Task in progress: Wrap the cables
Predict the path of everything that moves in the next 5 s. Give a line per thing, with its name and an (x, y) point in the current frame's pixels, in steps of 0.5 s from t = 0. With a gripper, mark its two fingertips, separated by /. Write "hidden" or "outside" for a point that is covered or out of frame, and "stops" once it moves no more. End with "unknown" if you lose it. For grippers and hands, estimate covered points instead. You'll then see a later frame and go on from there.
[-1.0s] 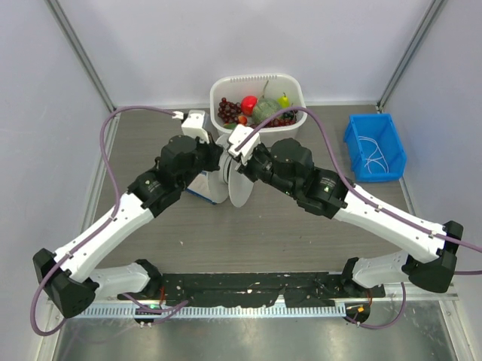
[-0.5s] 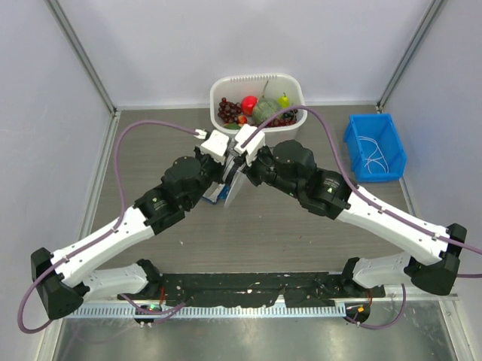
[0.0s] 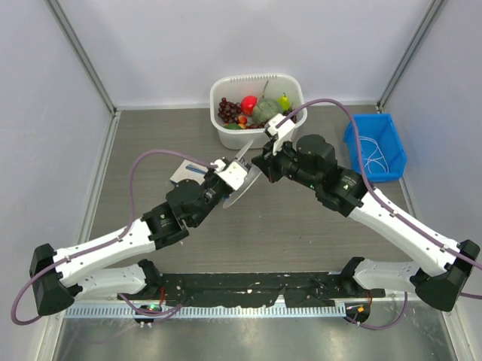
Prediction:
white cable spool: (240, 174) (251, 174) (266, 183) (271, 186) (270, 183) (270, 177) (269, 173) (271, 170) stops
robot's left gripper: (238, 159)/(238, 160) (257, 169)/(257, 169) (277, 185)/(278, 186) (286, 197)/(286, 197) (285, 190)/(285, 190) (285, 185)/(285, 186) (284, 182)/(284, 183) (283, 184)/(282, 192) (286, 198)/(283, 209) (282, 209)/(279, 222) (282, 211)/(279, 223)
robot's right gripper: (255, 159)/(255, 159) (269, 164)/(269, 164) (284, 177)/(284, 177) (291, 188)/(291, 188) (291, 184)/(291, 184) (289, 179)/(289, 179) (287, 177)/(287, 177) (292, 169)/(292, 169) stops

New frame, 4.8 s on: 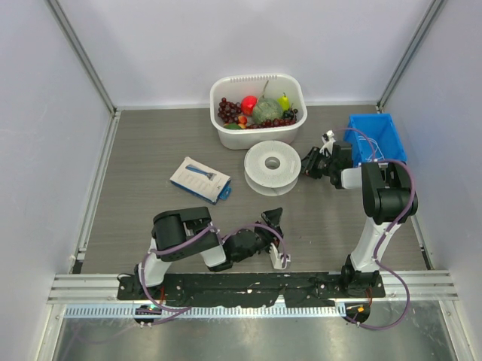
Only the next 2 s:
robot's left gripper: (282, 210)/(279, 223) (282, 214)/(279, 227) (282, 220)/(278, 232) (273, 206)/(277, 228) (218, 149)/(240, 172)
robot's right gripper: (292, 168)/(295, 169) (295, 167)/(299, 169) (302, 170)/(307, 171) (310, 177)/(317, 178) (307, 152)/(325, 150)

